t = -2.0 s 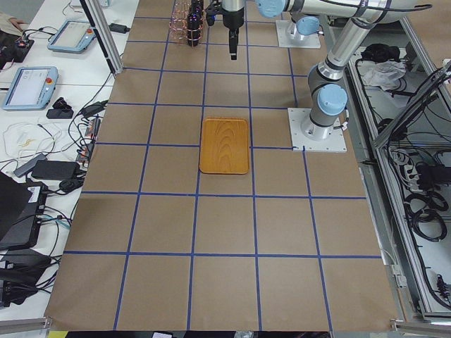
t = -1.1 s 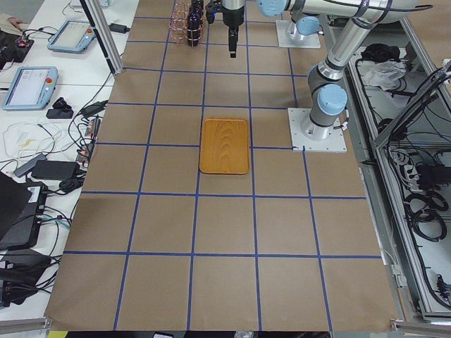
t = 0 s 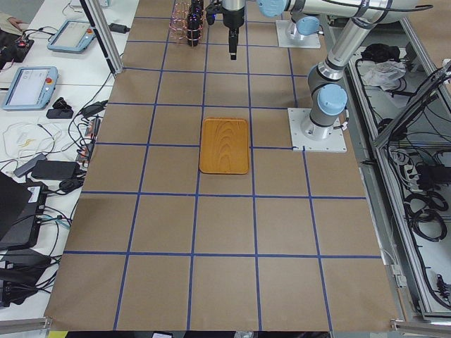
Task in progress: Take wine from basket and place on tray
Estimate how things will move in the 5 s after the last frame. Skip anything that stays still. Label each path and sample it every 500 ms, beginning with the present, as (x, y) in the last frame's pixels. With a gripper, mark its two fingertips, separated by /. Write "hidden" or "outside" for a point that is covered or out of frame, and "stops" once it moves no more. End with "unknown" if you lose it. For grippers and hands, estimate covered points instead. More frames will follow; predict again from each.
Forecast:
dark wine bottle: (195, 18) (195, 18) (195, 18) (195, 18) (195, 16) (195, 10) (195, 4) (202, 11) (212, 20) (218, 30) (217, 43)
robot's left gripper: (234, 61)/(235, 48) (235, 63)/(236, 51) (234, 63)/(235, 51) (234, 63)/(235, 51) (233, 63)/(234, 51) (233, 64)/(235, 51) (233, 64)/(235, 51) (233, 64)/(234, 51) (233, 63)/(234, 51) (230, 64)/(231, 51) (227, 69)/(228, 56)
robot's right gripper: outside outside outside outside (194, 2)/outside (197, 3)/outside outside outside outside (218, 20)/(221, 17) (216, 41)/(220, 38)

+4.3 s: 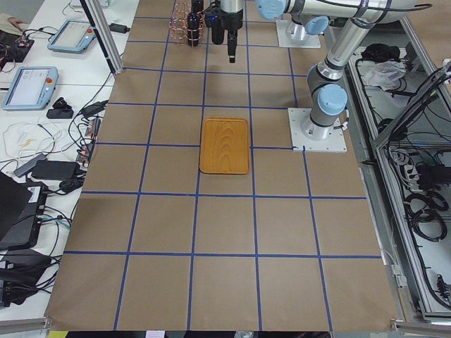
dark wine bottle: (218, 25) (217, 38) (216, 51) (216, 65) stops
robot's left gripper: (232, 63)/(233, 51) (227, 67)/(228, 54) (227, 70)/(227, 57) (228, 72)/(228, 58) (226, 73)/(226, 59) (220, 59)/(222, 46) (213, 46)/(218, 34) (212, 45)/(218, 33) (211, 50)/(218, 39) (210, 52)/(216, 43) (211, 53)/(216, 46)
robot's right gripper: (220, 10)/(222, 6) (216, 36)/(219, 33) (217, 45)/(221, 41) (216, 46)/(223, 39) (210, 23)/(216, 14) outside outside outside outside stops

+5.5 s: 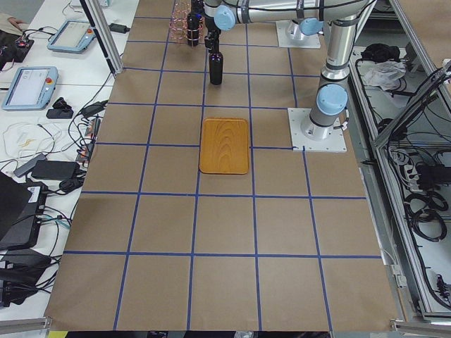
dark wine bottle: (216, 66) (216, 66) (216, 66) (216, 66) (216, 65) (213, 65) (210, 65) (200, 89) (202, 104) (209, 115) (215, 126)
robot's left gripper: (211, 53)/(216, 46) (212, 53)/(216, 47) (213, 53)/(215, 49) (214, 54)/(218, 49) (214, 55)/(220, 47) (216, 53)/(218, 49) (209, 52)/(212, 48) (196, 71)/(199, 67) (202, 103)/(205, 98) (212, 115)/(214, 109) (213, 116)/(215, 110)

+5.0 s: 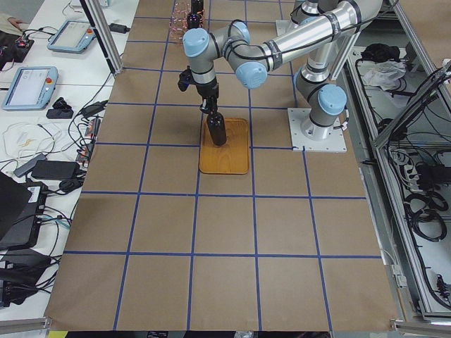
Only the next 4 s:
dark wine bottle: (216, 127) (218, 128) (221, 129) stops
robot's left gripper: (213, 116)/(215, 110) (214, 118)/(216, 112) (214, 118)/(216, 113) (216, 114)/(219, 101) (212, 89)/(213, 74) (212, 62)/(214, 48) (214, 52)/(217, 38) stops

